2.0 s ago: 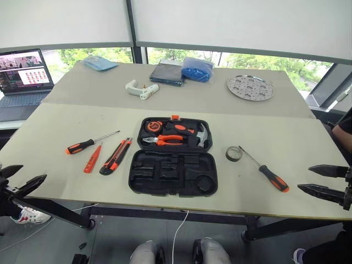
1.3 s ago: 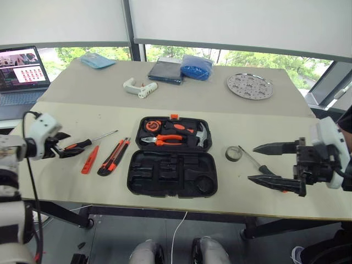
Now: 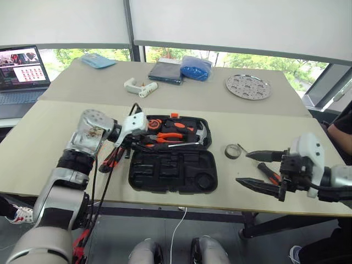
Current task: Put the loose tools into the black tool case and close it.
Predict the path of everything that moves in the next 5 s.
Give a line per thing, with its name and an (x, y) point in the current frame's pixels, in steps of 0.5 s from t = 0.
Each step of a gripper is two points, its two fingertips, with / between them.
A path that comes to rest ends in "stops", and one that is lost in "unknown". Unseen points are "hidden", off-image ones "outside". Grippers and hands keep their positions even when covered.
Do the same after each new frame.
black and orange screwdriver: (163, 146) (166, 153) (165, 155) (166, 156) (163, 156) (163, 156) (160, 156) stops
black and orange screwdriver: (268, 173) (268, 173) (268, 173) (268, 173) (268, 173) (266, 170) (233, 136) (195, 151) (186, 161) (183, 161) (182, 162)
black tool case: (175, 155) (175, 155) (175, 155) (175, 155) (173, 156) (173, 156) (169, 156) (172, 155) (168, 155) stops
left gripper: (156, 142)/(155, 150) (159, 150)/(158, 158) (167, 136)/(169, 155) (167, 151)/(166, 154) (168, 129)/(162, 141) (167, 136)/(163, 156) (148, 144)/(147, 168) (141, 148)/(141, 173) (142, 145)/(141, 169) (143, 143)/(141, 167) (135, 144)/(136, 166)
right gripper: (245, 155)/(235, 179) (242, 154)/(230, 177) (240, 155)/(229, 178) (239, 153)/(228, 175) (267, 161)/(251, 179) (272, 172)/(261, 180) (244, 140)/(240, 147) (208, 149)/(209, 159) (196, 155)/(196, 166) (185, 151)/(185, 165) (180, 154)/(180, 160)

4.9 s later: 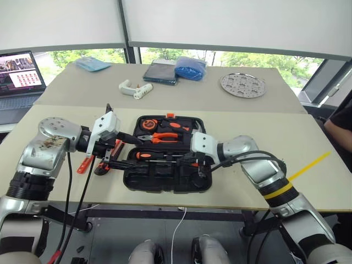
orange voltage tester: (87, 159) (87, 159) (87, 159) (92, 159) (116, 161) (140, 162) (155, 164) (156, 165) stops
left gripper: (144, 143)/(142, 167) (100, 149)/(113, 164) (97, 155)/(104, 162) (97, 156)/(99, 159) (120, 158)/(120, 161) (142, 159)/(141, 164) (157, 161)/(155, 166) (159, 161)/(158, 165) (161, 161)/(160, 164) (159, 163)/(158, 166) (115, 159)/(123, 168)
right gripper: (177, 160)/(178, 163) (190, 132)/(186, 144) (189, 136)/(182, 156) (191, 138)/(182, 164) (197, 146)/(187, 170) (202, 153)/(192, 177) (208, 154)/(196, 178) (207, 152)/(195, 175) (206, 149)/(194, 172) (204, 151)/(193, 172) (201, 150)/(192, 173)

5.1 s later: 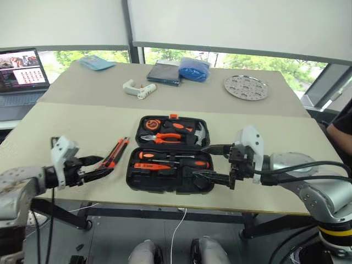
orange and black utility knife: (115, 156) (117, 155) (135, 164) (154, 174) (162, 179) stops
left gripper: (104, 158)/(114, 169) (96, 148)/(113, 158) (118, 157)/(125, 169) (140, 166)/(137, 180) (154, 171)/(148, 186) (154, 162)/(150, 174) (150, 173)/(148, 178) (155, 177)/(153, 180) (164, 177)/(162, 180) (173, 177)/(171, 180) (173, 164)/(172, 174)
right gripper: (201, 150)/(193, 173) (195, 151)/(188, 175) (200, 154)/(191, 178) (205, 156)/(195, 180) (208, 159)/(196, 182) (208, 159)/(197, 181) (208, 158)/(197, 180) (209, 158)/(198, 180) (211, 159)/(199, 181) (213, 160)/(200, 181) (217, 158)/(208, 173)

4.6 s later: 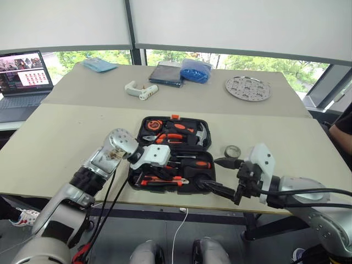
roll of black tape: (233, 152) (232, 152) (231, 152) (231, 152) (233, 151) (238, 151) (209, 174) (206, 177) (196, 175) (196, 175) (199, 177)
left gripper: (173, 177)/(171, 180) (173, 161)/(172, 173) (174, 146)/(174, 166) (174, 140)/(174, 163) (174, 141)/(173, 164) (174, 144)/(171, 166) (174, 147)/(168, 169) stops
right gripper: (214, 161)/(201, 182) (218, 157)/(209, 170) (222, 154)/(218, 159) (226, 151)/(224, 155) (229, 150)/(224, 156) (231, 151)/(224, 156) (202, 176)/(197, 186) (203, 176)/(199, 195) (199, 174)/(197, 177) (198, 174)/(197, 181) (199, 176)/(196, 187)

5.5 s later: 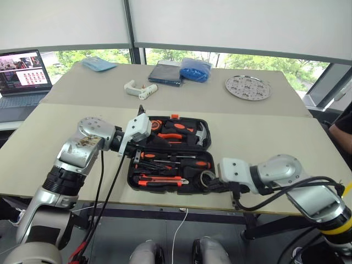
black and orange screwdriver: (164, 156) (164, 156) (164, 156) (164, 156) (168, 160) (171, 164) (172, 166) (172, 167) (173, 156) (179, 148) (178, 149)
black and orange screwdriver: (188, 163) (188, 163) (188, 163) (188, 163) (191, 168) (195, 173) (196, 175) (196, 175) (197, 163) (201, 154) (200, 157)
orange voltage tester: (155, 167) (155, 167) (155, 167) (155, 167) (158, 171) (161, 175) (162, 178) (162, 179) (163, 164) (171, 158) (169, 159)
orange and black utility knife: (161, 181) (161, 181) (161, 181) (161, 181) (165, 186) (169, 191) (171, 194) (171, 194) (172, 177) (180, 171) (177, 172)
roll of black tape: (207, 180) (206, 180) (204, 181) (203, 182) (208, 187) (212, 193) (214, 196) (214, 196) (216, 178) (219, 170) (217, 173)
black tool case: (172, 156) (172, 156) (172, 156) (172, 156) (176, 160) (180, 164) (182, 166) (181, 167) (183, 149) (190, 138) (190, 148)
left gripper: (171, 146)/(167, 169) (157, 147)/(154, 163) (141, 148)/(139, 157) (131, 153)/(131, 155) (128, 152)/(131, 157) (125, 151)/(130, 159) (132, 135)/(140, 143) (150, 135)/(150, 137) (150, 122)/(149, 125) (151, 116)/(151, 119) (140, 125)/(144, 132)
right gripper: (208, 182)/(203, 190) (211, 176)/(208, 182) (215, 167)/(213, 171) (215, 164)/(215, 167) (226, 161)/(223, 167) (237, 158)/(230, 167) (234, 143)/(225, 151) (215, 143)/(215, 146) (221, 132)/(221, 135) (227, 121)/(227, 124) (234, 139)/(231, 145)

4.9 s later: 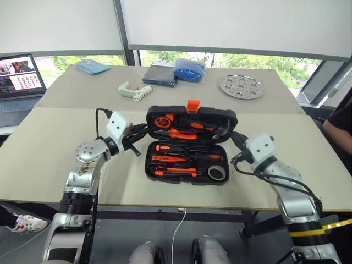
black tool case: (189, 145) (193, 161) (195, 162) (200, 157) (199, 157) (197, 157) (197, 157) (197, 157) (197, 157) (195, 158) (194, 158)
left gripper: (148, 124)/(150, 129) (109, 130)/(122, 143) (163, 130)/(163, 133) (162, 158)/(161, 161) (187, 148)/(186, 151) (192, 153)/(191, 155) (194, 154)/(194, 156) (196, 153)/(195, 155) (199, 151)/(198, 153) stops
right gripper: (232, 131)/(230, 135) (244, 170)/(236, 185) (215, 191)/(215, 193) (231, 160)/(230, 162) (232, 159)/(232, 161) (222, 170)/(221, 172) (223, 169)/(223, 170) (219, 169)/(218, 171) (213, 159)/(212, 161) (228, 166)/(227, 167) (219, 160)/(218, 162)

